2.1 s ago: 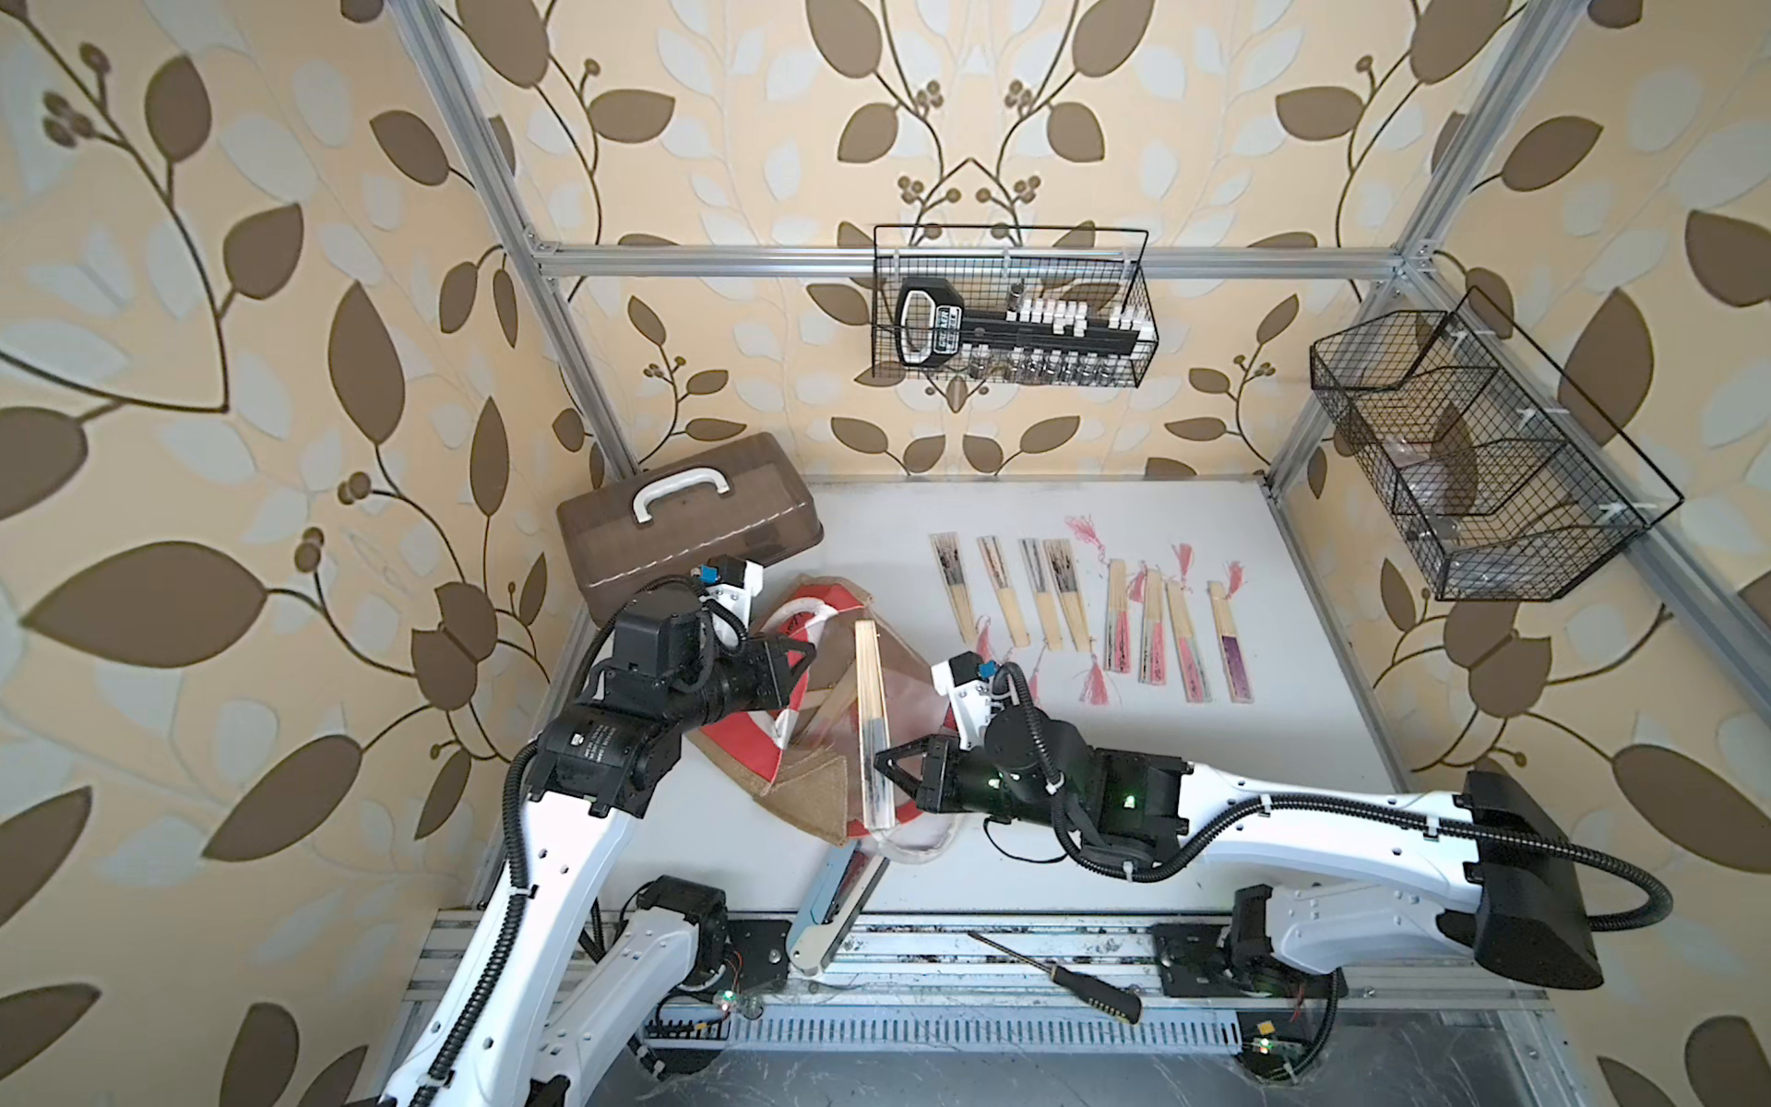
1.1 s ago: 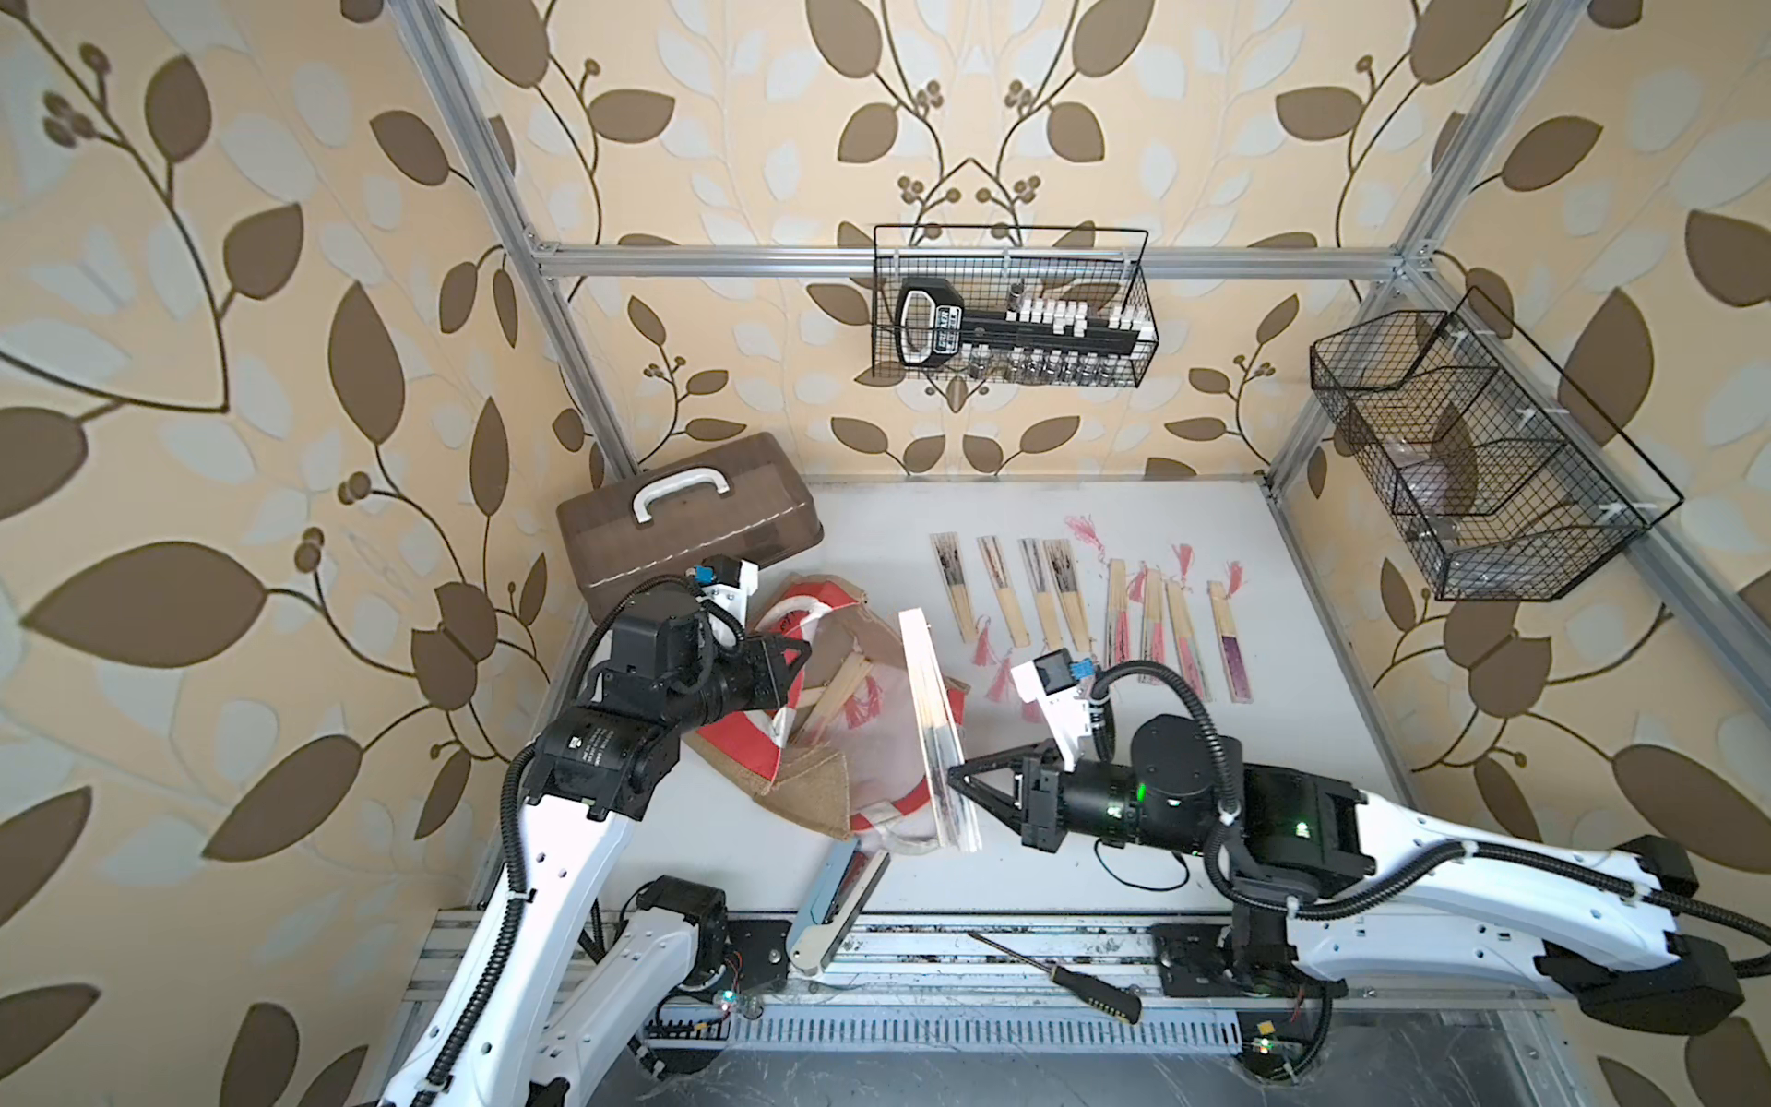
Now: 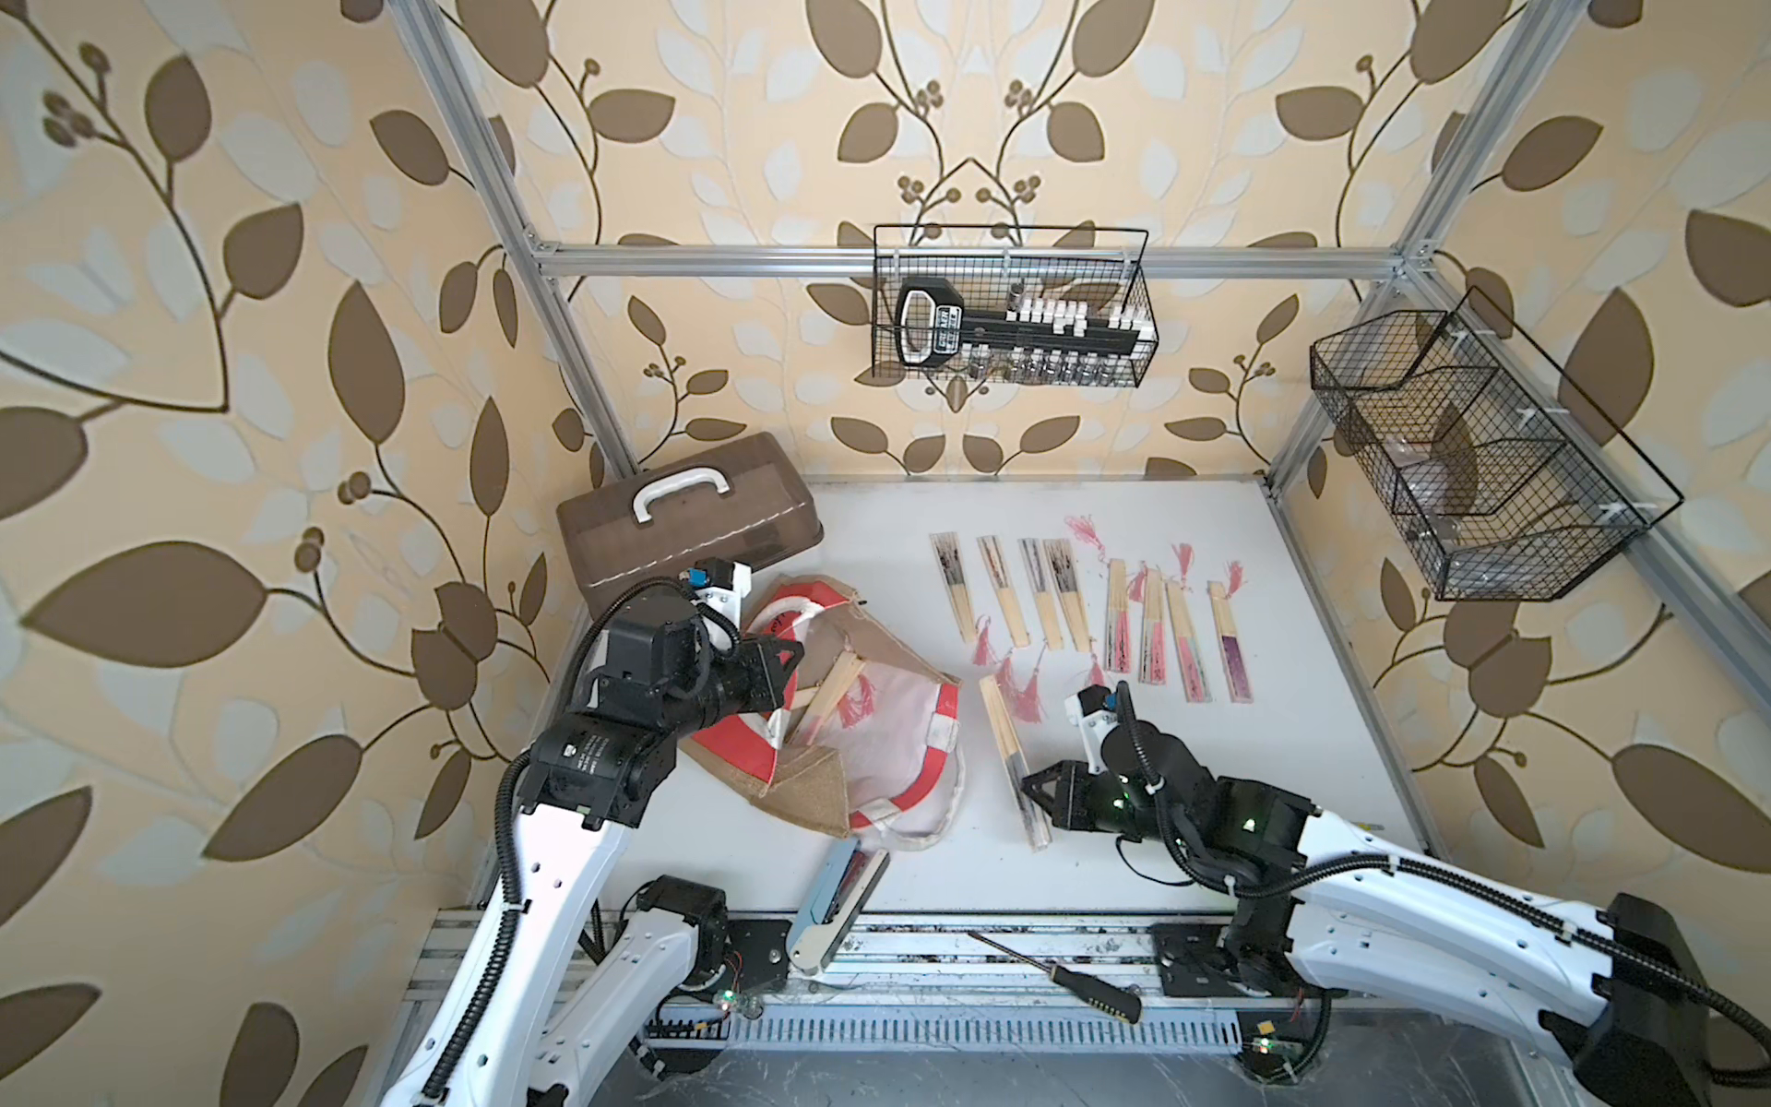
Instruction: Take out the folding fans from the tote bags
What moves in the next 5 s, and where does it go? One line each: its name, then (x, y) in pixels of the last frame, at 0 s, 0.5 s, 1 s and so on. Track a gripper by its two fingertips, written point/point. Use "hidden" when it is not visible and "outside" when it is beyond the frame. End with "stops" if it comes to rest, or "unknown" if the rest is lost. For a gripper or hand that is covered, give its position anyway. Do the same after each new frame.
robot's right gripper: (1024, 787)/(1029, 787) (1000, 786)/(1005, 787) (1001, 787)/(1006, 788) (1002, 791)/(1012, 793) (987, 781)/(1012, 783) (996, 790)/(1021, 790) (984, 786)/(1011, 784) (1001, 797)/(1021, 795) (994, 785)/(1013, 782) (966, 731)/(989, 726) (838, 760)/(858, 755)

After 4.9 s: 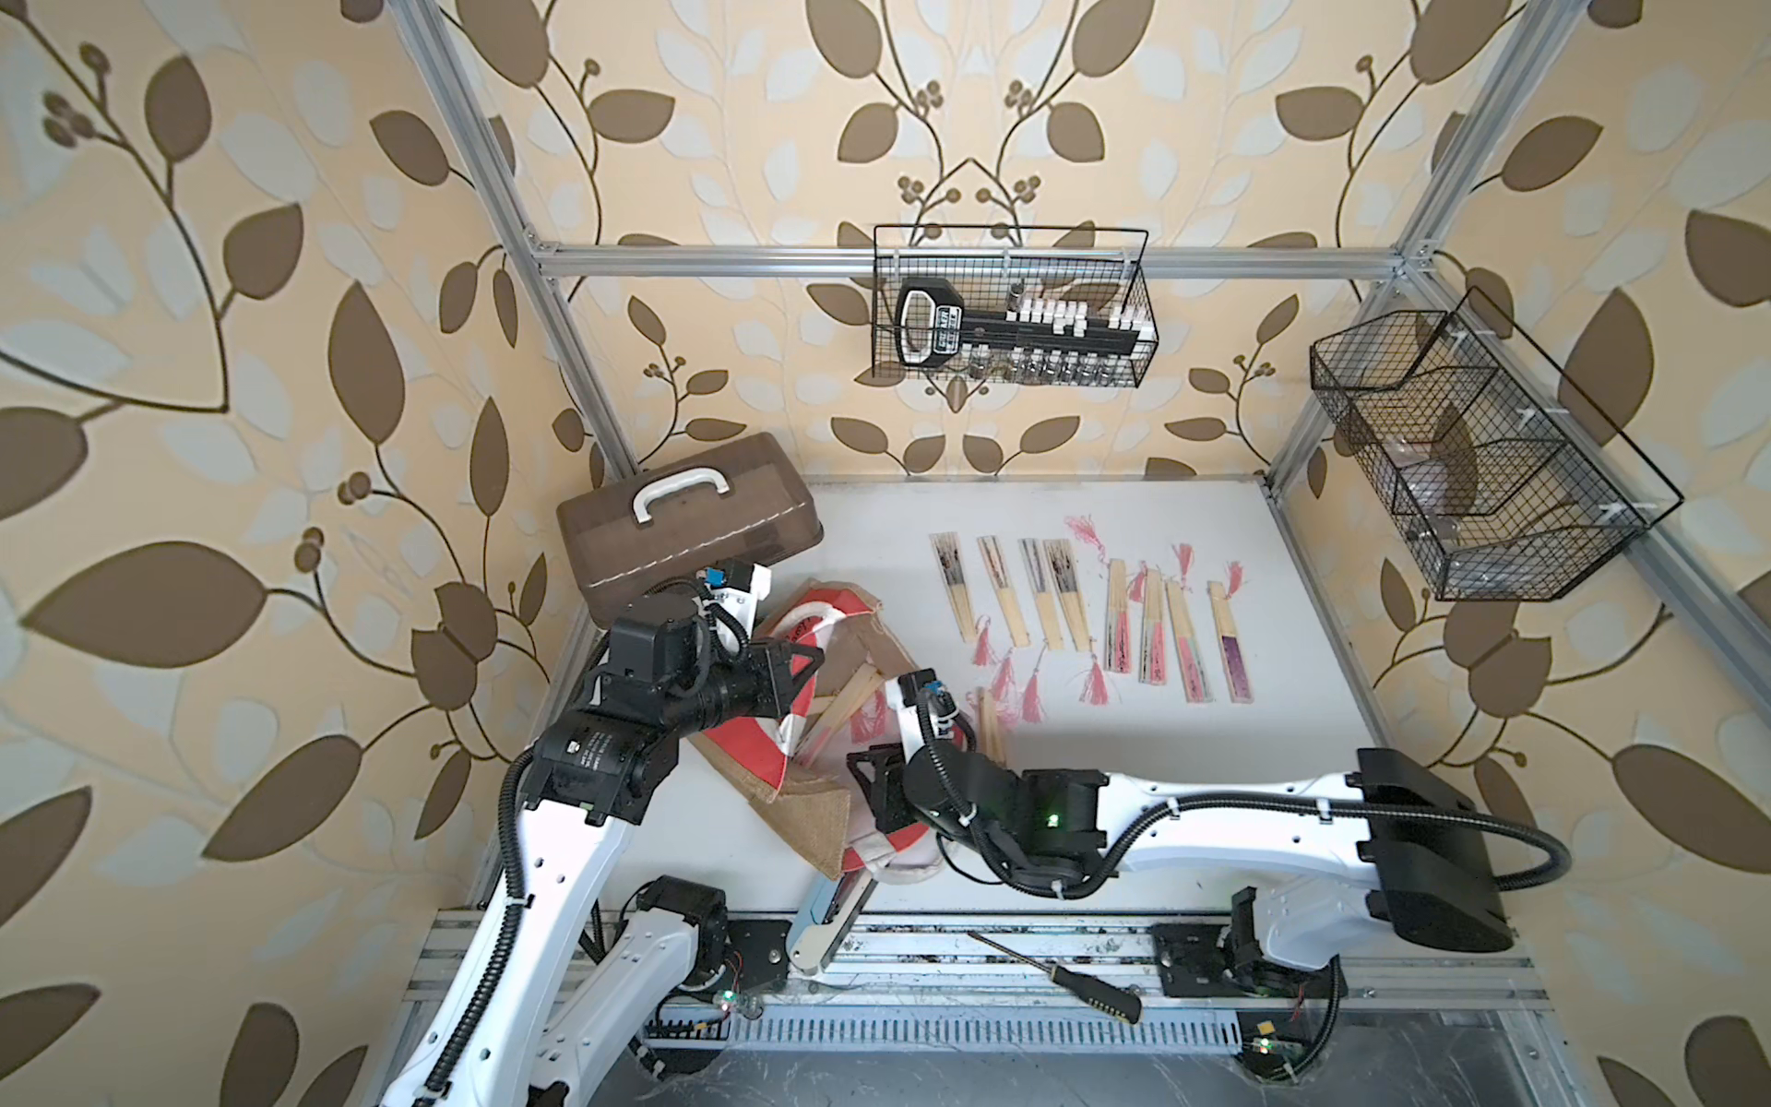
folding fan with pink leaf: (836, 711) (836, 703) (841, 695) (839, 698) (838, 700) (836, 700) (837, 699) (838, 700) (845, 708) (862, 720) (899, 703)
robot's right gripper: (850, 760)/(869, 754) (826, 749)/(850, 748) (834, 724)/(857, 730) (808, 724)/(830, 733) (807, 728)/(821, 736) (802, 727)/(806, 730) (808, 720)/(811, 722) (821, 724)/(825, 724) (824, 738)/(828, 737) (850, 758)/(855, 756) (879, 738)/(883, 735)

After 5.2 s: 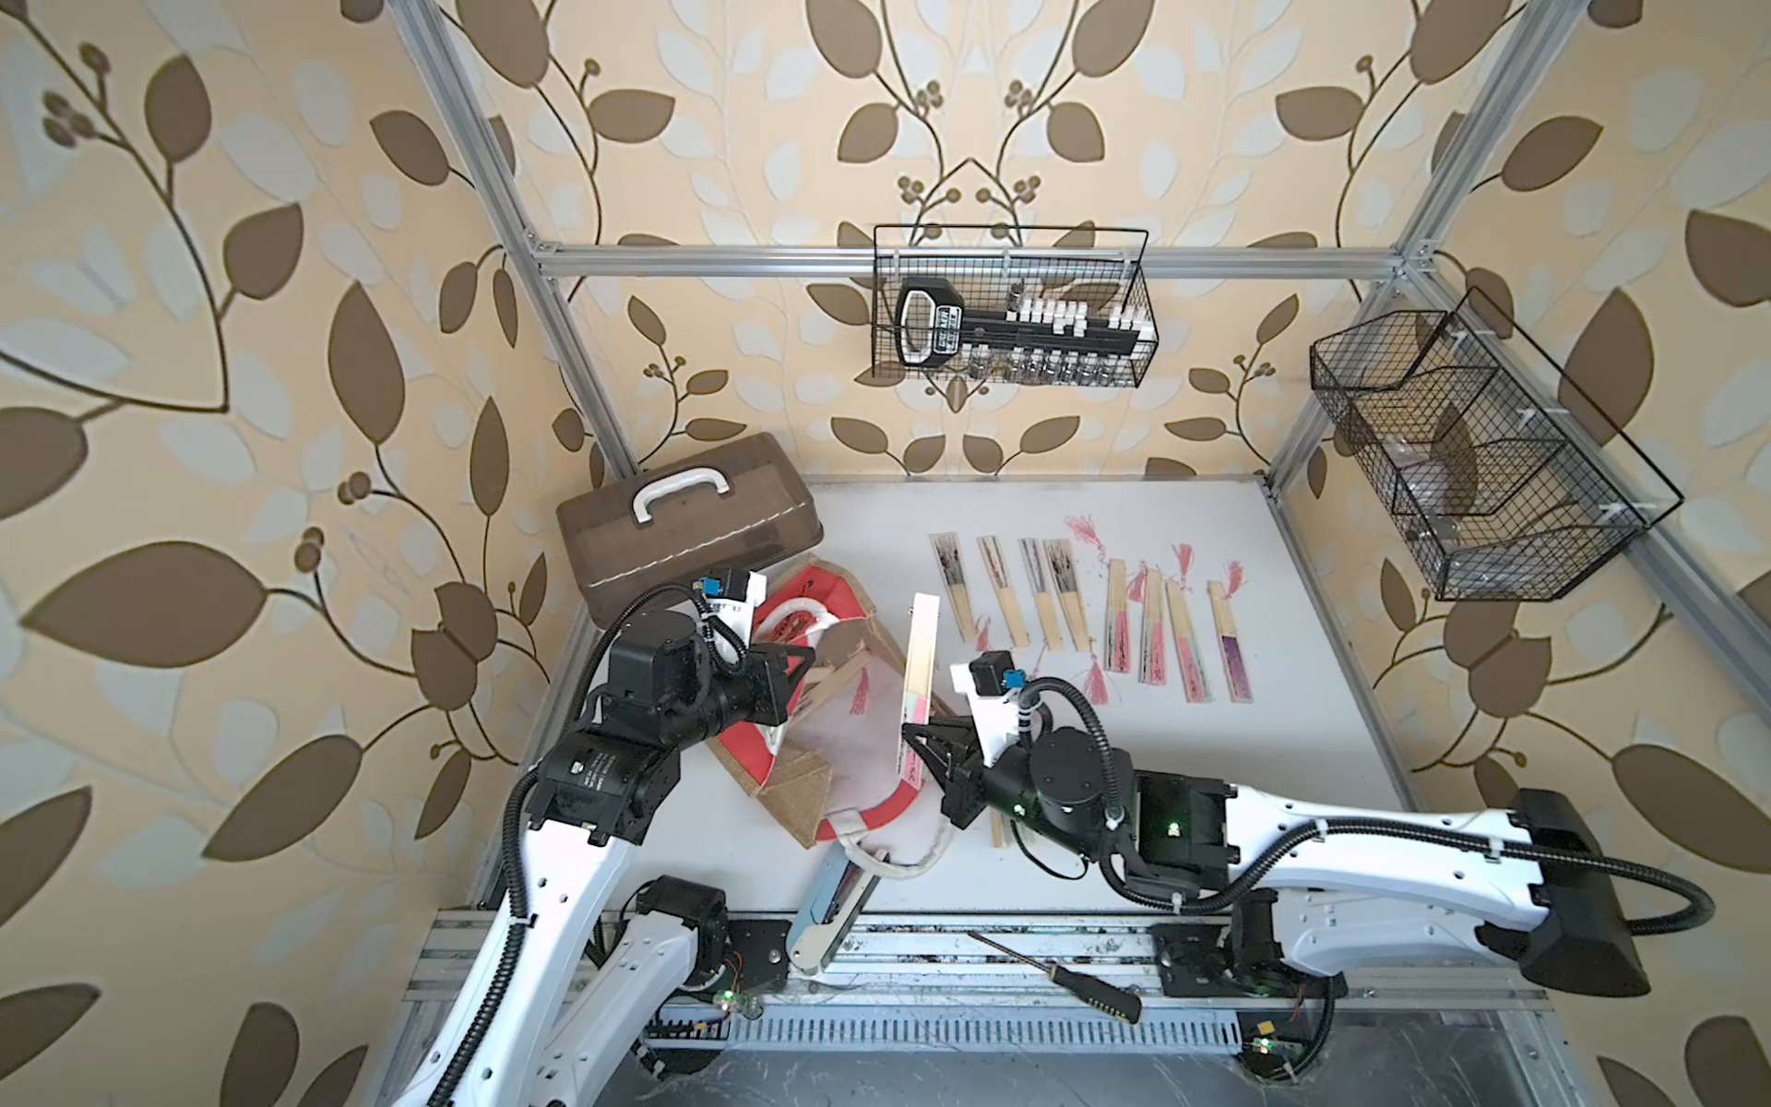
folding fan with pink leaf: (919, 689) (982, 670) (1038, 648) (1057, 678) (1054, 739) (1038, 769) stops
robot's right gripper: (904, 730)/(908, 727) (967, 715)/(971, 711) (1022, 691)/(1028, 689) (1048, 717)/(1054, 716) (1051, 777)/(1057, 776) (1041, 791)/(1049, 791) (1040, 791)/(1048, 790) (1046, 776)/(1062, 775) (1009, 748)/(1025, 745) (937, 760)/(955, 756) (882, 756)/(901, 756)

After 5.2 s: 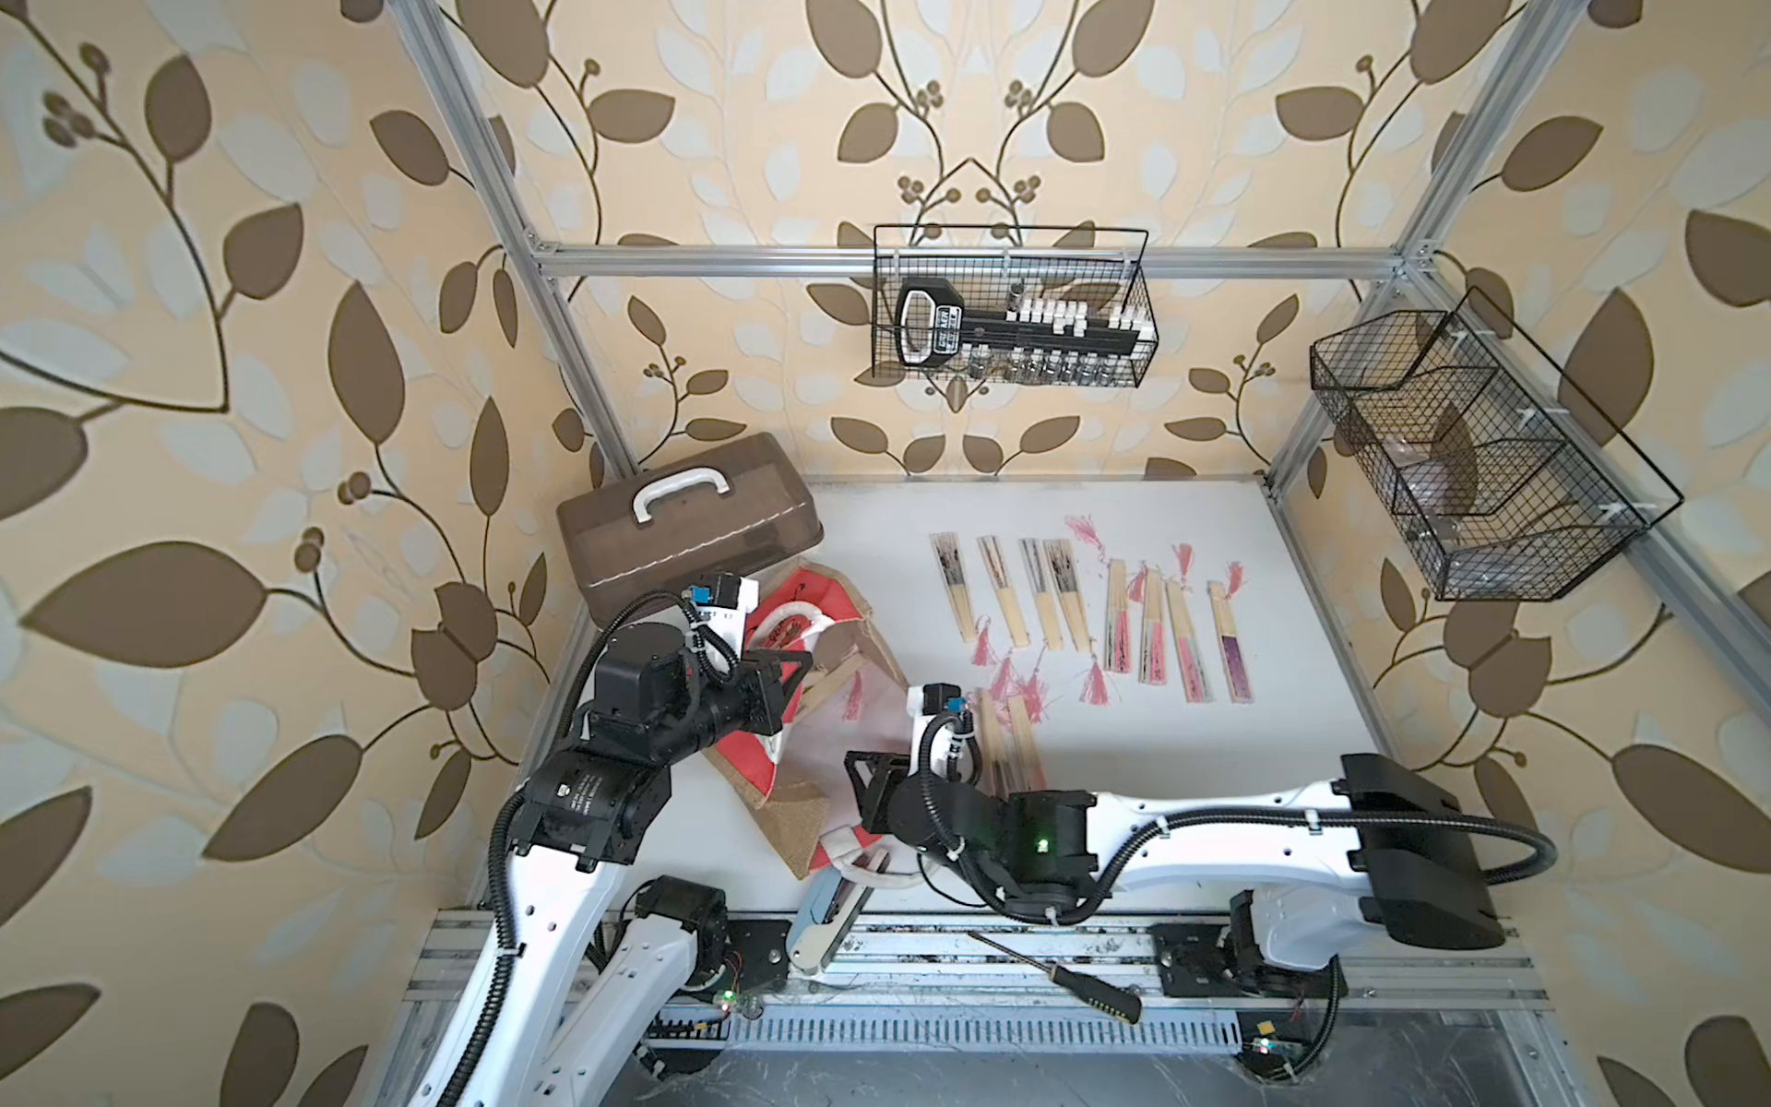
robot's right gripper: (849, 758)/(868, 760) (831, 734)/(852, 743) (826, 711)/(844, 723) (836, 703)/(855, 715) (822, 717)/(840, 730) (806, 727)/(824, 741) (784, 762)/(808, 766) (791, 798)/(828, 783) (780, 741)/(811, 736) (783, 734)/(812, 742) (795, 716)/(818, 730)

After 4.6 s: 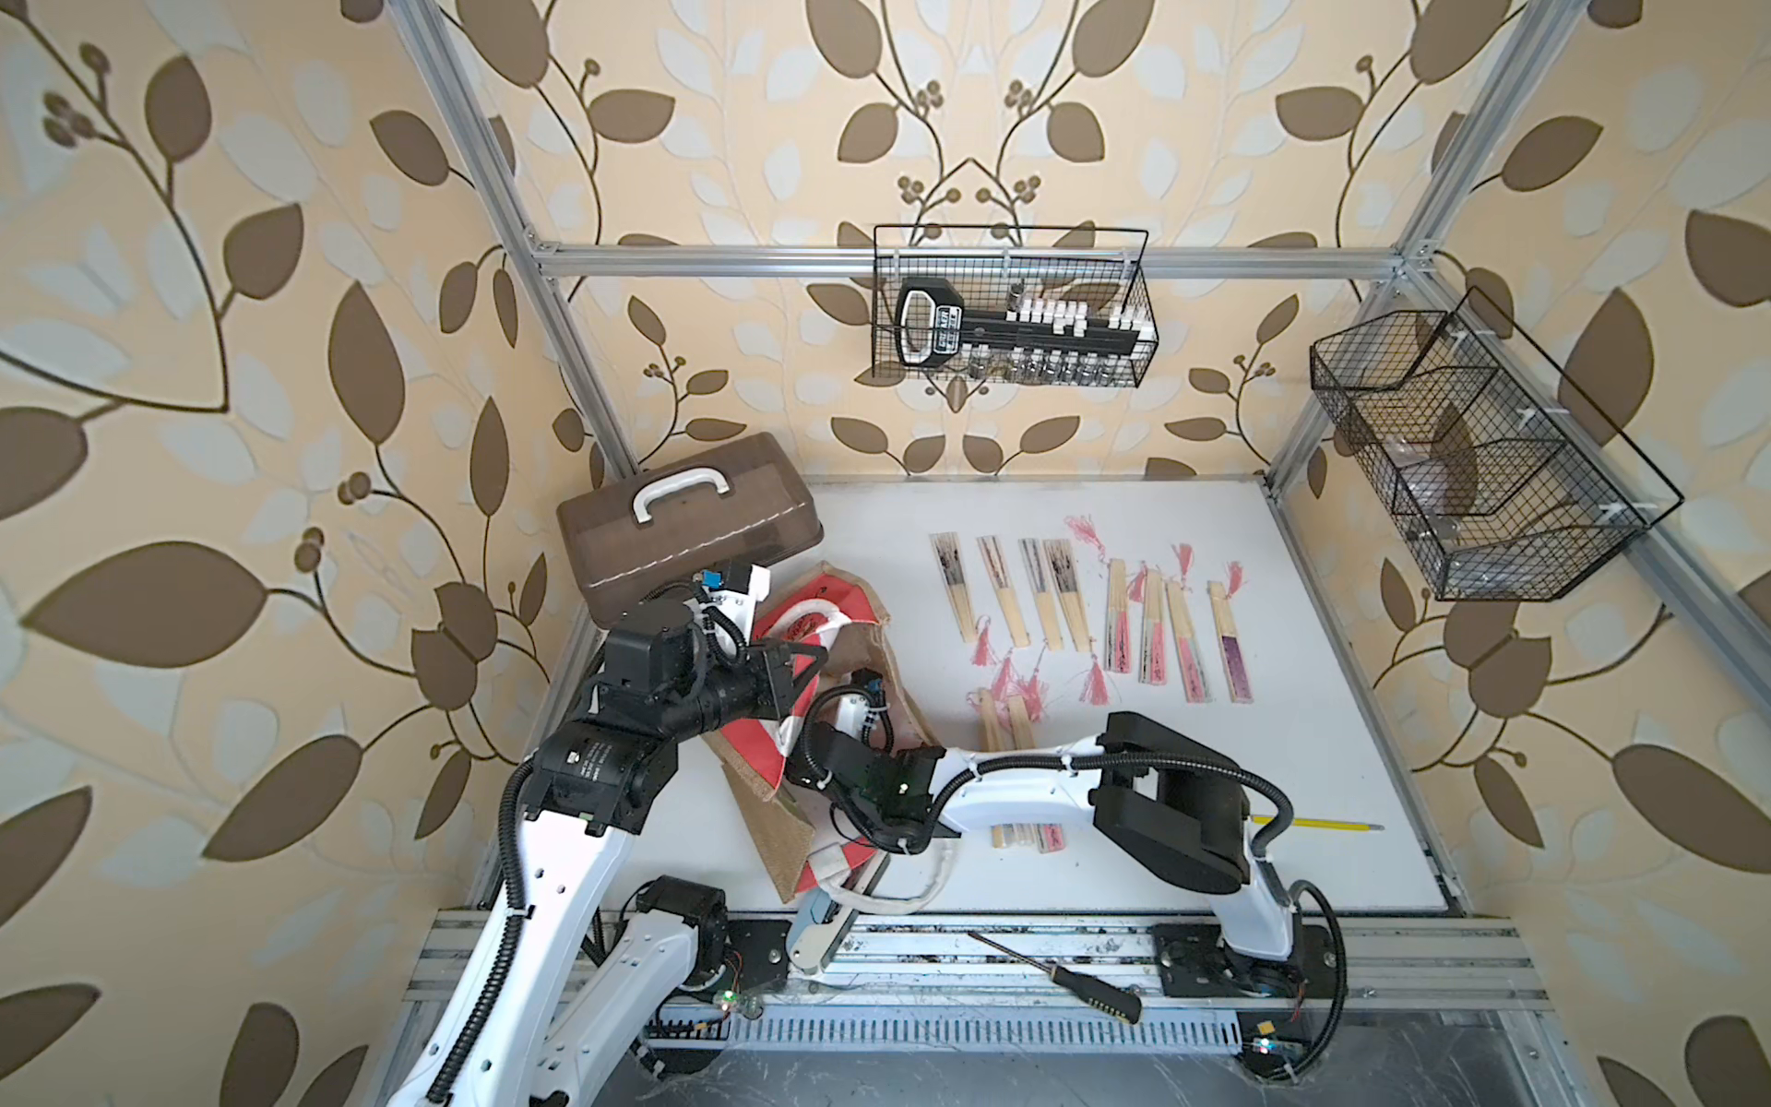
burlap tote bag with red trim: (822, 733) (827, 733) (833, 733) (833, 731) (833, 728) (833, 722) (839, 714) (853, 708) (859, 698) stops
pale bamboo folding fan: hidden hidden hidden hidden hidden (827, 689) (849, 695) (863, 699) (858, 713) (922, 670) (1044, 618)
robot's left gripper: (824, 654)/(826, 654) (828, 654)/(830, 654) (830, 653)/(832, 653) (831, 651)/(832, 651) (827, 651)/(828, 651) (823, 649)/(824, 649) (822, 650)/(824, 650) (820, 649)/(822, 649) (807, 633)/(809, 633) (796, 635)/(798, 635) (786, 638)/(788, 638)
robot's right gripper: (788, 735)/(816, 744) (791, 715)/(814, 729) (788, 709)/(802, 718) (779, 702)/(783, 706) (780, 702)/(782, 703) (806, 711)/(807, 712) (829, 712)/(831, 713) (852, 707)/(854, 707) (846, 710)/(848, 709) (846, 698)/(849, 696) (1046, 609)/(1049, 607)

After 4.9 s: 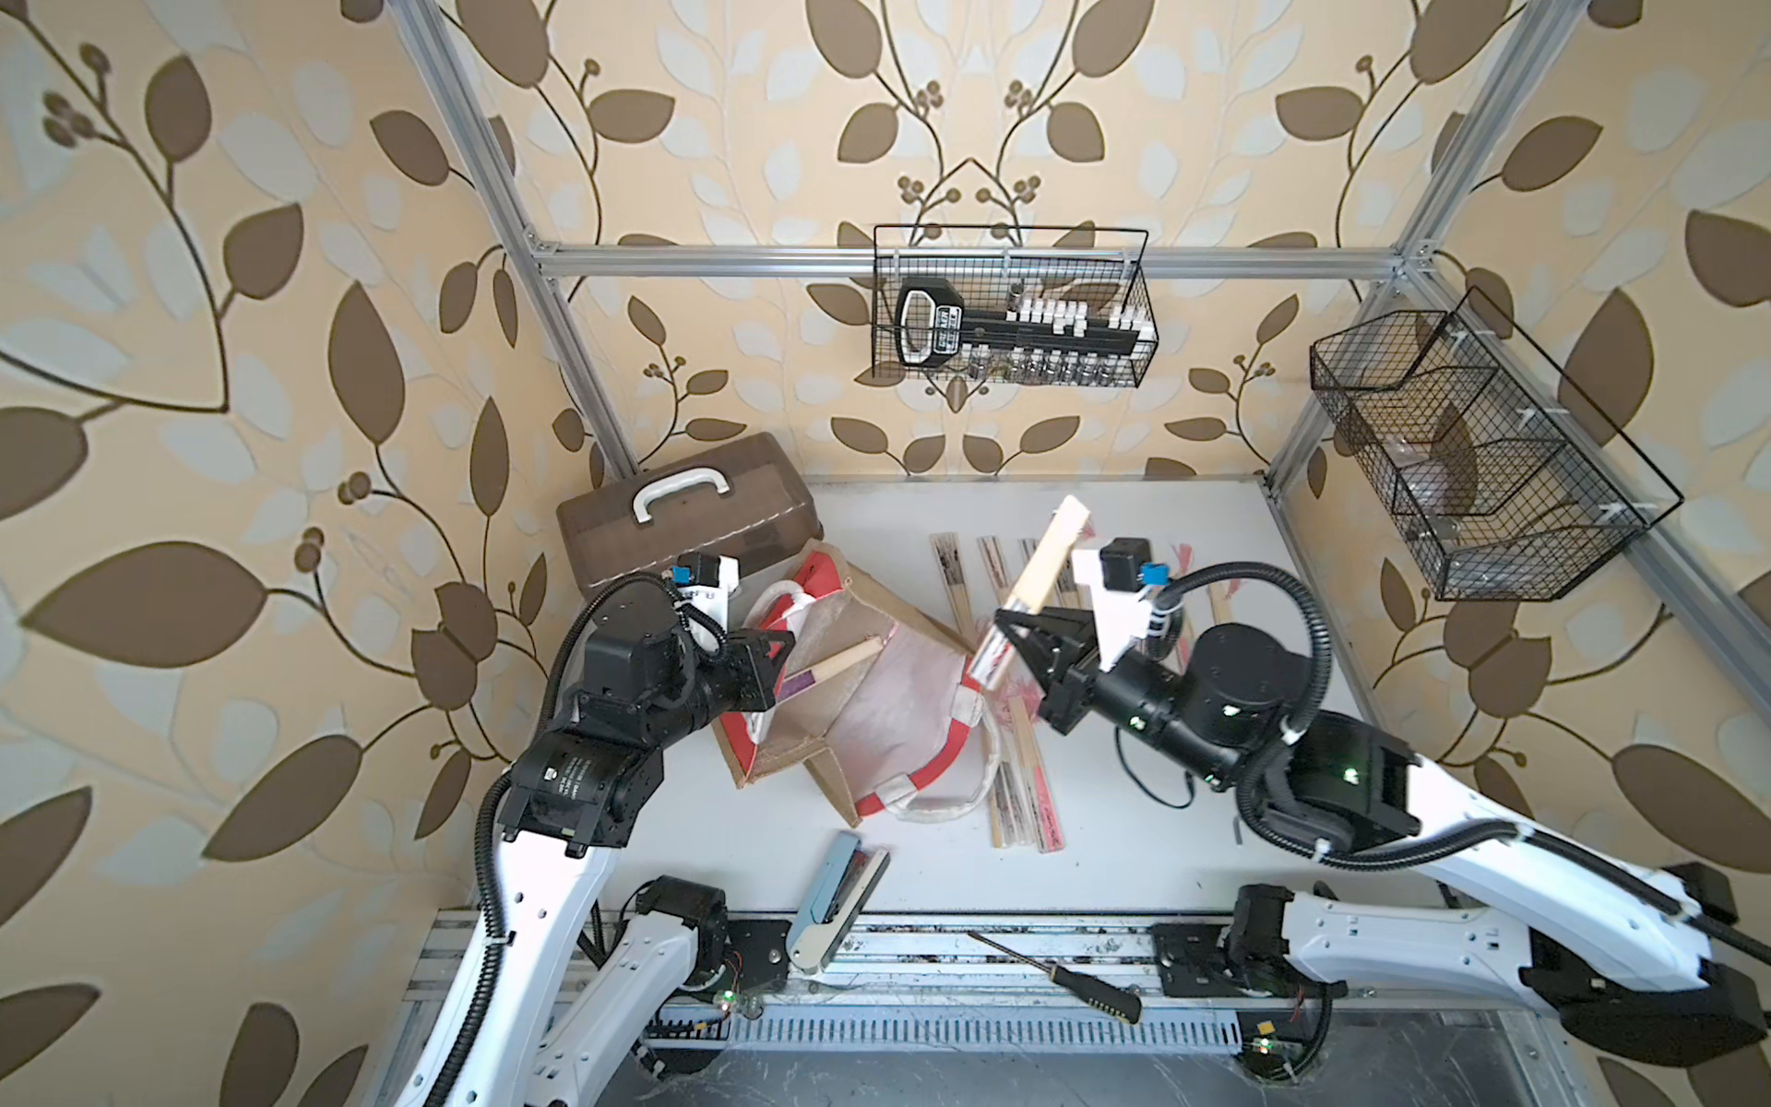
pale bamboo folding fan: (1027, 592) (1112, 722) (1104, 753) (1093, 767) (1082, 778) stops
robot's right gripper: (996, 617)/(998, 615) (1094, 727)/(1097, 727) (1093, 767)/(1096, 767) (1084, 783)/(1086, 783) (1073, 800)/(1075, 800) (1067, 798)/(1070, 798) (1066, 791)/(1077, 790) (1078, 776)/(1095, 775) (1092, 741)/(1112, 740) (1131, 695)/(1194, 694) (1124, 680)/(1153, 688)

